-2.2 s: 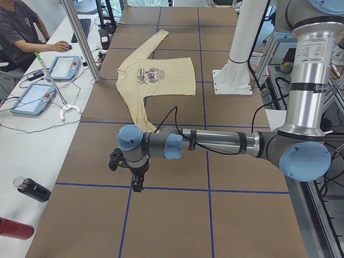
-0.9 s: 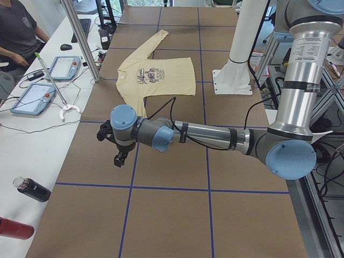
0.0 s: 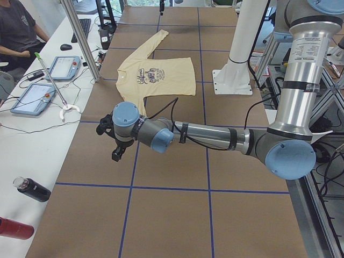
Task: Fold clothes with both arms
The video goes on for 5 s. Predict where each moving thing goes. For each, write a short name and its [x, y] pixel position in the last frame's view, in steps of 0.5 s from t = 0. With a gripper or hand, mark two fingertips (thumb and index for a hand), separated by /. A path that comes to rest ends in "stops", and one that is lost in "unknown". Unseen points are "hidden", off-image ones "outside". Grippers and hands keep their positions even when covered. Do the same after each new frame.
hand on the left: [28, 53]/[30, 55] [27, 54]/[28, 57] [25, 56]/[26, 59] [24, 55]/[26, 58] [26, 54]/[27, 57] [31, 52]/[34, 54] [37, 49]/[39, 51] [41, 46]/[43, 48] [45, 43]/[47, 45] [47, 41]/[49, 43] [48, 38]/[50, 39]
hand on the right: [47, 40]/[46, 43] [47, 40]/[46, 43] [47, 40]/[46, 43] [47, 40]/[46, 43] [48, 40]/[47, 42] [50, 37]/[51, 39] [52, 35]/[53, 36] [51, 36]/[53, 37] [50, 37]/[52, 39] [49, 37]/[51, 39] [49, 35]/[52, 36]
robot's right gripper: [162, 19]/[161, 16] [162, 27]/[162, 24] [164, 31]/[164, 27] [165, 34]/[165, 30] [166, 34]/[166, 30] [166, 34]/[166, 30] [166, 34]/[166, 31] [166, 34]/[166, 32] [165, 34]/[165, 32] [164, 33]/[164, 33] [159, 28]/[159, 28]

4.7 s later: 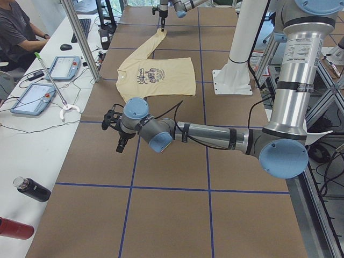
hand on the left: [47, 41]/[49, 42] [48, 35]/[51, 36] [50, 29]/[53, 30] [53, 27]/[57, 28] [57, 27]/[61, 28] [61, 26]/[64, 28] [60, 26]/[64, 28] [61, 26]/[65, 27] [64, 26]/[69, 27] stops
hand on the right: [49, 37]/[51, 39] [49, 32]/[52, 34] [50, 27]/[54, 30] [54, 28]/[59, 31] [61, 31]/[65, 33] [66, 33]/[70, 36] [66, 33]/[70, 36] [66, 33]/[71, 36] [67, 31]/[71, 34] stops
robot's left gripper: [120, 149]/[127, 133] [120, 150]/[127, 134] [120, 151]/[127, 135] [120, 151]/[127, 135] [120, 153]/[127, 137] [120, 153]/[127, 137] [121, 155]/[127, 139] [121, 155]/[127, 139] [120, 156]/[126, 139] [121, 153]/[126, 137] [134, 141]/[136, 126]
robot's right gripper: [162, 31]/[162, 31] [155, 29]/[155, 29] [147, 38]/[147, 38] [138, 40]/[138, 40] [130, 44]/[130, 44] [134, 60]/[134, 60] [141, 71]/[141, 71] [141, 74]/[141, 74] [133, 74]/[134, 74] [132, 70]/[138, 70] [138, 56]/[143, 54]

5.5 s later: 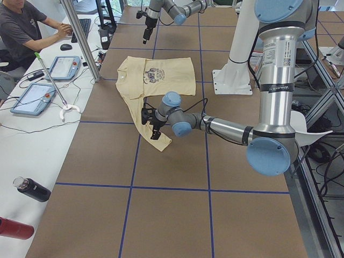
reacher tool with green handle: [56, 87] [56, 87] [56, 87] [56, 87] [56, 87] [56, 87] [56, 87] [56, 87] [55, 87] [55, 87] [49, 92]
hand on the left: [67, 26]/[71, 27] [67, 26]/[71, 27] [66, 26]/[71, 28] [66, 28]/[71, 29] [66, 29]/[71, 30] [67, 30]/[71, 31] [66, 30]/[71, 31] [65, 30]/[69, 32] [55, 39]/[57, 42] [45, 47]/[46, 52] [35, 56]/[34, 63]
hand on the right: [67, 30]/[72, 32] [67, 29]/[72, 32] [67, 28]/[72, 31] [67, 25]/[72, 28] [57, 30]/[62, 32] [48, 34]/[53, 36] [45, 35]/[49, 36] [42, 35]/[46, 37] [44, 37]/[46, 39] [46, 38]/[47, 40] [48, 40]/[47, 42]
robot's left gripper: [152, 139]/[151, 125] [158, 147]/[156, 135] [160, 150]/[159, 137] [163, 150]/[161, 138] [163, 150]/[162, 139] [163, 149]/[162, 139] [163, 149]/[162, 139] [164, 151]/[163, 141] [163, 148]/[162, 143] [164, 141]/[164, 140] [165, 124]/[165, 124]

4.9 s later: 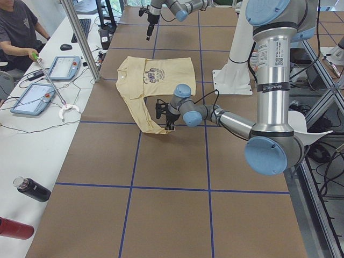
yellow long-sleeve shirt: [152, 83] [152, 82] [152, 80] [153, 78] stops
reacher tool with green handle: [55, 87] [31, 111] [7, 134] [6, 154] [13, 129] [20, 104] [20, 84] [26, 79] [38, 79] [50, 78] [56, 76]
clear water bottle with black lid: hidden hidden hidden [4, 208] [19, 174] [33, 140] [44, 113] [46, 106] stops
hand on the left: [37, 53]/[37, 60] [26, 66]/[25, 72] [15, 78]/[13, 85] [16, 97]/[15, 103] [13, 82]/[13, 88] [10, 67]/[11, 73] outside outside outside [19, 52]/[22, 61] [33, 73]/[33, 85]
hand on the right: [48, 39]/[47, 42] [47, 41]/[46, 44] [46, 43]/[45, 46] [45, 45]/[45, 47] [45, 44]/[45, 47] [45, 43]/[45, 46] [36, 37]/[35, 42] [31, 38]/[30, 43] [32, 42]/[31, 47] [33, 47]/[33, 51] [37, 46]/[38, 50]
robot's left gripper: [166, 128]/[166, 128] [149, 108]/[148, 108] [134, 81]/[134, 81] [138, 51]/[138, 50] [150, 30]/[149, 30] [147, 36]/[147, 36] [137, 46]/[137, 46] [144, 49]/[144, 49] [153, 50]/[153, 50] [151, 53]/[151, 53] [153, 55]/[150, 48]
robot's right gripper: [148, 41]/[150, 36] [149, 39]/[152, 34] [157, 33]/[158, 28] stops

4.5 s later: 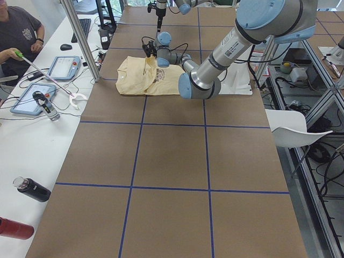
reacher tool with green handle: [49, 78] [56, 76] [62, 75] stops
clear water bottle with black lid: [46, 106] [46, 106] [47, 107] [36, 75] [36, 46] [36, 30] [35, 34] [35, 31] [35, 29] hidden hidden
hand on the left: [18, 51]/[21, 59] [32, 71]/[32, 82] [45, 92]/[43, 106] [36, 73]/[38, 82] [36, 42]/[41, 49] [35, 25]/[42, 31] [35, 28]/[41, 34] [32, 25]/[41, 30] [29, 21]/[40, 25] [32, 32]/[40, 36] [36, 44]/[40, 48]
hand on the right: [33, 47]/[32, 52] [37, 46]/[37, 50] [41, 46]/[42, 49] [41, 43]/[43, 46] [42, 31]/[43, 35] [41, 25]/[43, 29] [40, 26]/[41, 31] [39, 26]/[41, 31] [38, 26]/[40, 32] [32, 18]/[33, 21] [27, 10]/[25, 11]
robot's left gripper: [151, 53]/[151, 53] [153, 55]/[150, 48] [155, 56]/[151, 44] [158, 63]/[154, 51] [164, 75]/[161, 63] [168, 82]/[165, 69] [171, 85]/[169, 73] stops
robot's right gripper: [159, 32]/[161, 26] [159, 33]/[160, 27] [159, 33]/[160, 27] [160, 34]/[161, 29] [166, 39]/[168, 35] [178, 49]/[180, 46] [186, 58]/[187, 54] [187, 59]/[188, 55] stops

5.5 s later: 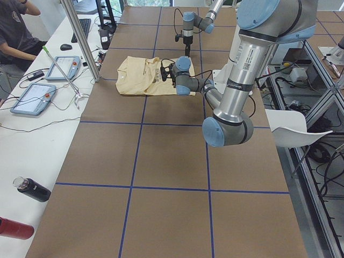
hand on the right: [21, 2]/[18, 1] [23, 2]/[19, 0] [24, 2]/[20, 0] [24, 2]/[20, 0] [24, 2]/[20, 0] [23, 2]/[19, 0] [28, 8]/[27, 9] [35, 16]/[36, 19] [38, 19]/[41, 23] stops
robot's left gripper: [173, 85]/[170, 72] [173, 84]/[170, 72] [173, 85]/[170, 72] [173, 85]/[171, 73] [183, 86]/[179, 75] [187, 90]/[183, 79] [188, 94]/[185, 83] [191, 95]/[189, 85] stops

